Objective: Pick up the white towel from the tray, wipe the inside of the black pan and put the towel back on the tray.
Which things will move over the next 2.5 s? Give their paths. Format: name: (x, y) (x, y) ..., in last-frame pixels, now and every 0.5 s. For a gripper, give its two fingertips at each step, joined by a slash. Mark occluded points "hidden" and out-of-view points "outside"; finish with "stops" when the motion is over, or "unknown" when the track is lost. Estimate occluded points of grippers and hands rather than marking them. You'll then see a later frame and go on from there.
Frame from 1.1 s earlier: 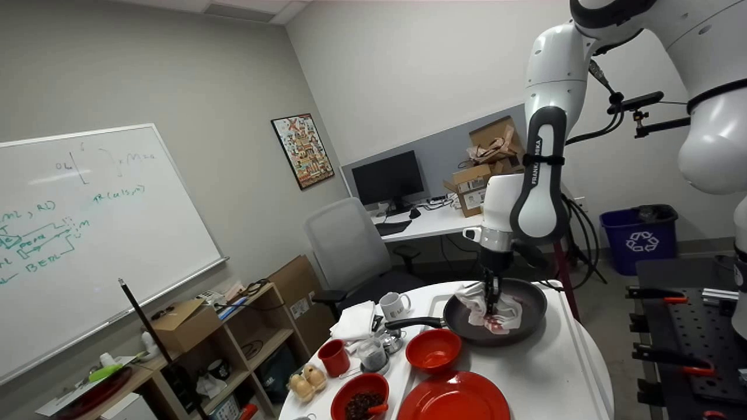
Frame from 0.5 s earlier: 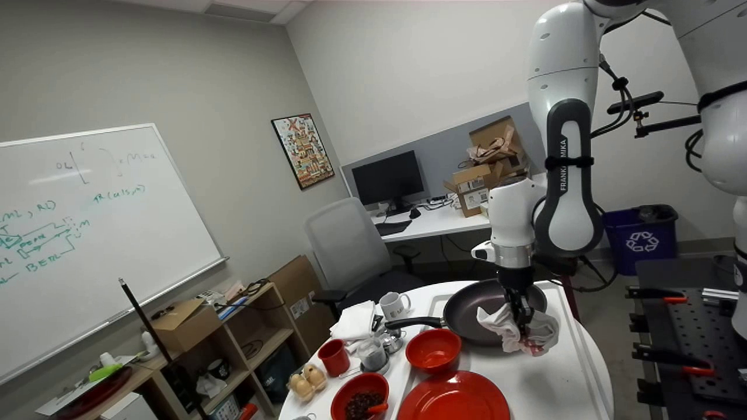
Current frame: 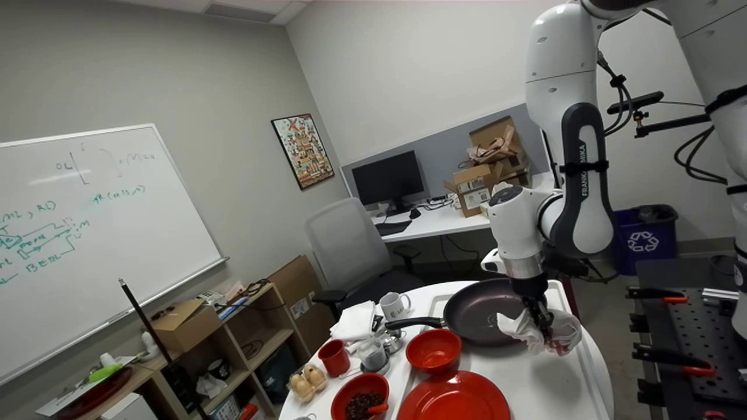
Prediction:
white towel with red stripes: (540, 331) (546, 348) (545, 360) stops
gripper: (537, 330)/(541, 335) (545, 346)/(549, 351) (545, 359)/(551, 368) (539, 350)/(555, 375) (540, 340)/(561, 368) (521, 306)/(526, 332)

